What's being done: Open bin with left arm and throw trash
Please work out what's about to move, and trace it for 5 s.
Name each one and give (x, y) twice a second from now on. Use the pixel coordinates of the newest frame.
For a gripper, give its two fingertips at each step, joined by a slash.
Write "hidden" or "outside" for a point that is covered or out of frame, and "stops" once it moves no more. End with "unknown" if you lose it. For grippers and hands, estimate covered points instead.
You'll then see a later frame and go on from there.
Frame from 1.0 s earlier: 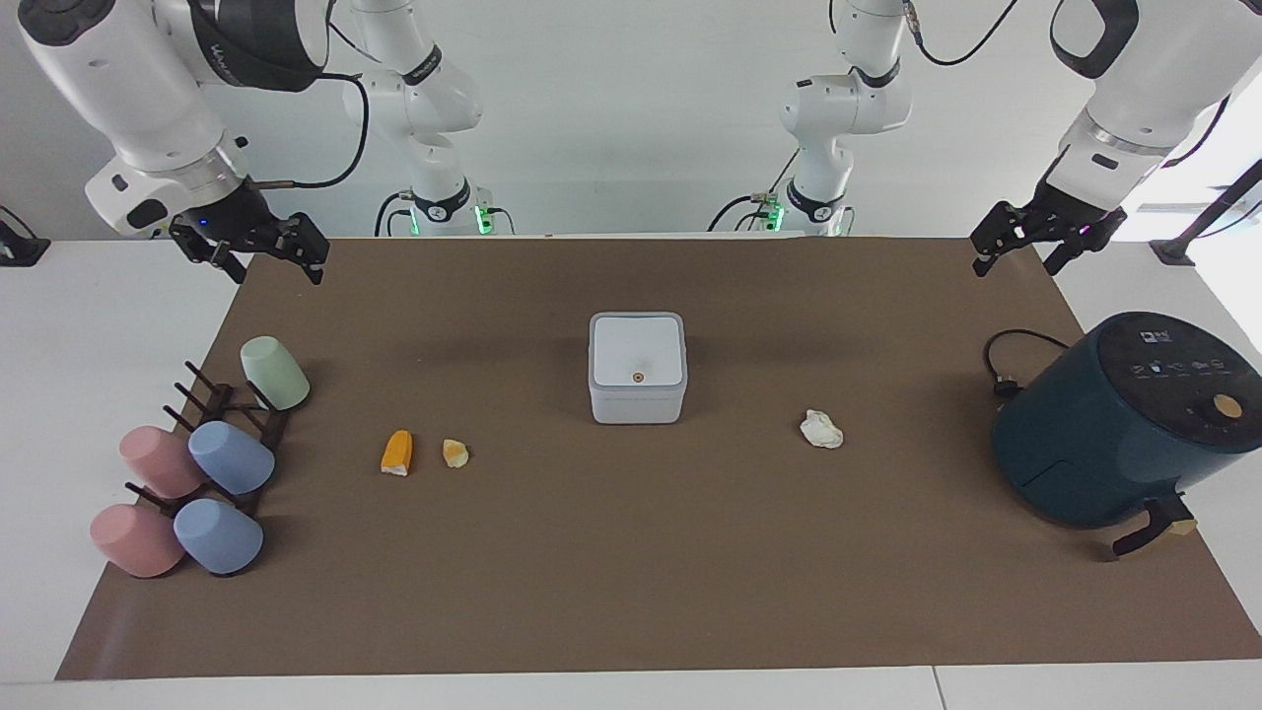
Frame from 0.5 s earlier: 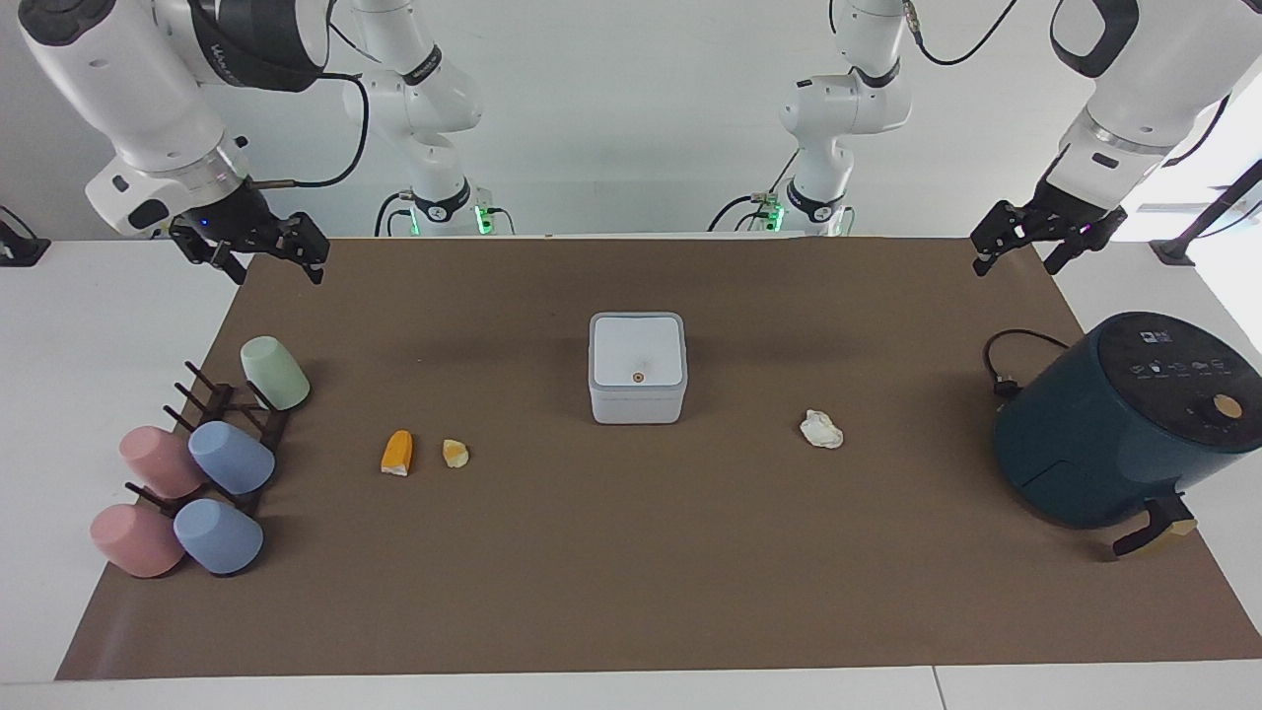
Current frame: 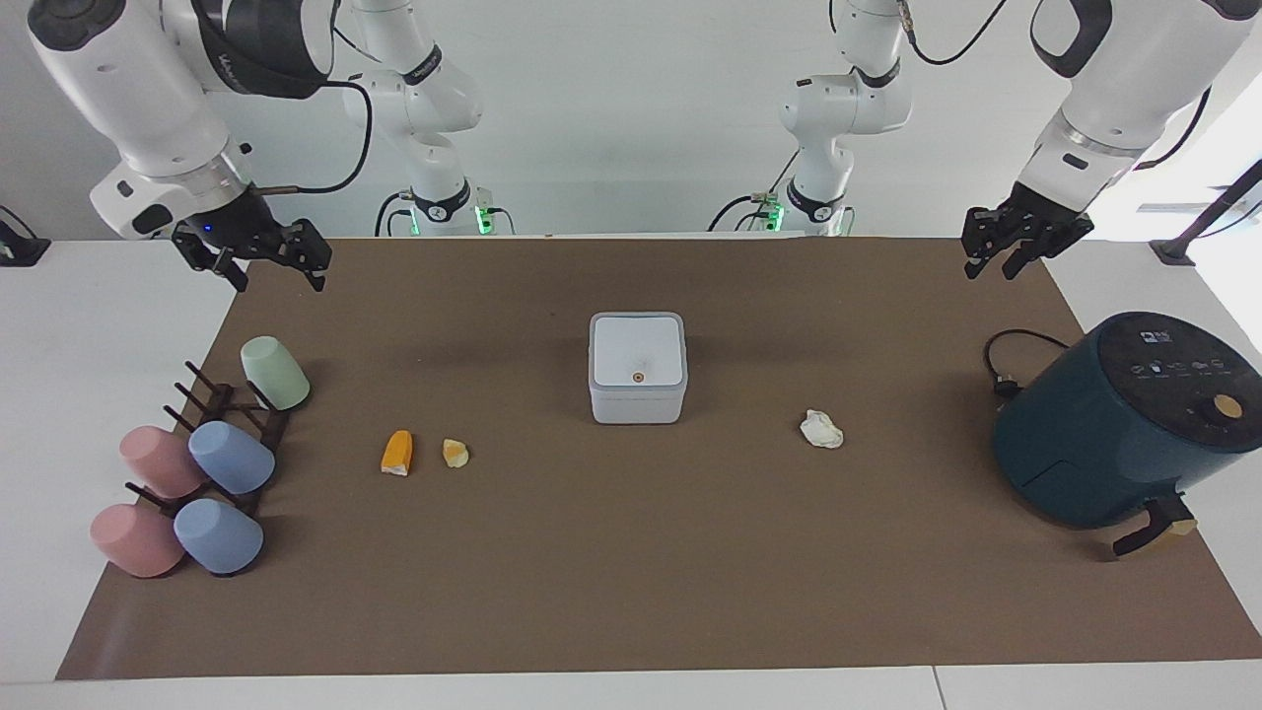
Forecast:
large orange peel: (396, 454) (396, 454) (396, 454) (398, 454) (422, 425) (481, 393) (549, 370) (614, 357) (613, 377) stops
robot's left gripper: (974, 272)/(1013, 272) (878, 311)/(879, 311) (741, 330)/(742, 330) (652, 371)/(653, 372) (637, 379)/(637, 380) (654, 356)/(654, 356) (751, 301)/(752, 301) (849, 303)/(890, 302) (937, 268)/(1002, 268) (930, 303)/(995, 302) (853, 380)/(910, 377)
robot's right gripper: (246, 285)/(317, 285) (325, 381)/(389, 375) (369, 459)/(425, 454) (391, 462)/(414, 459) (404, 433)/(427, 429) (448, 404)/(471, 401) (523, 378)/(545, 378) (624, 352)/(645, 354) (578, 355)/(636, 357) (416, 427)/(479, 419) (417, 443)/(473, 429)

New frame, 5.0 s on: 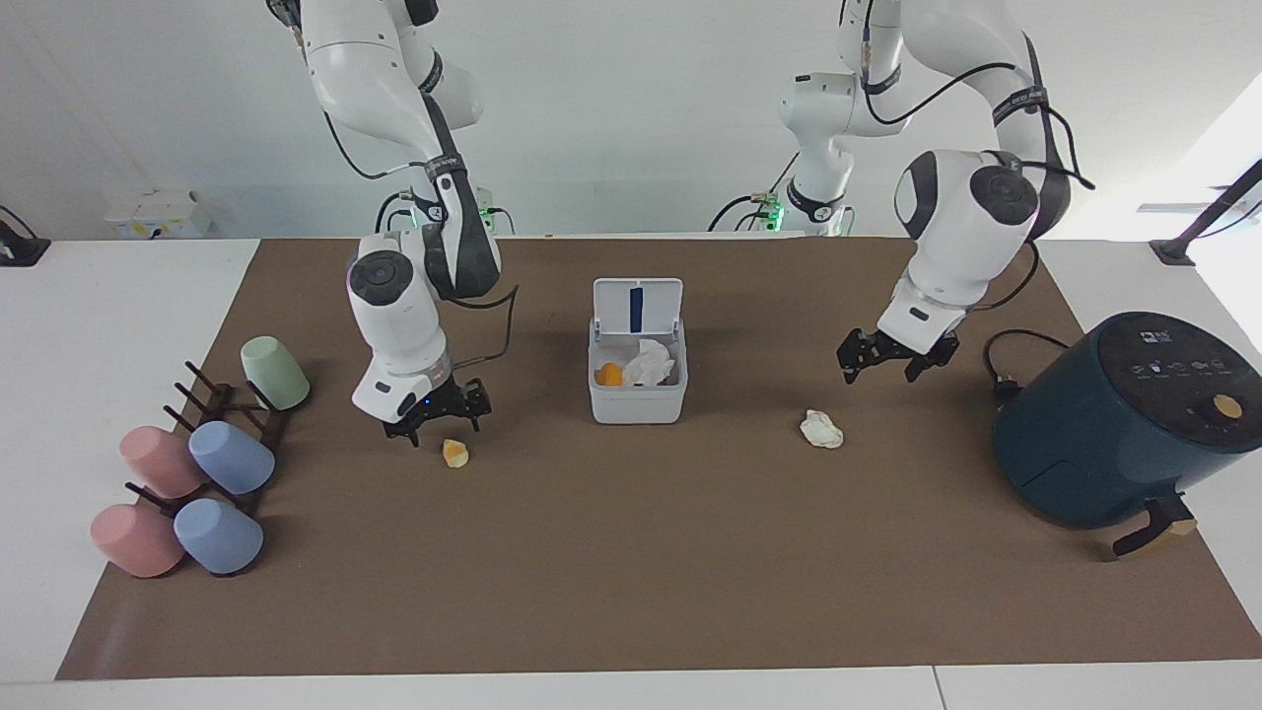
small pale orange peel: (455, 454) (455, 454) (455, 454) (453, 445) (448, 422) (446, 414) (505, 393) (596, 365) (640, 357) stops
crumpled white tissue: (820, 430) (820, 430) (822, 432) (793, 407) (707, 358) (639, 349) (616, 353) stops
robot's left gripper: (855, 379)/(911, 377) (821, 426)/(872, 420) (806, 436)/(833, 430) (817, 397)/(818, 397) (702, 342)/(704, 342) (639, 335)/(660, 337) (700, 329)/(755, 327) (850, 334)/(907, 331) (955, 301)/(1017, 300) (980, 259)/(1047, 257) (971, 259)/(1038, 258)
robot's right gripper: (416, 443)/(472, 429) (429, 453)/(473, 440) (445, 451)/(460, 447) (442, 443)/(457, 438) (442, 410)/(448, 408) (442, 406)/(446, 404) (480, 393)/(484, 392) (635, 347)/(642, 348) (619, 345)/(661, 351) (464, 336)/(530, 336) (334, 266)/(405, 264)

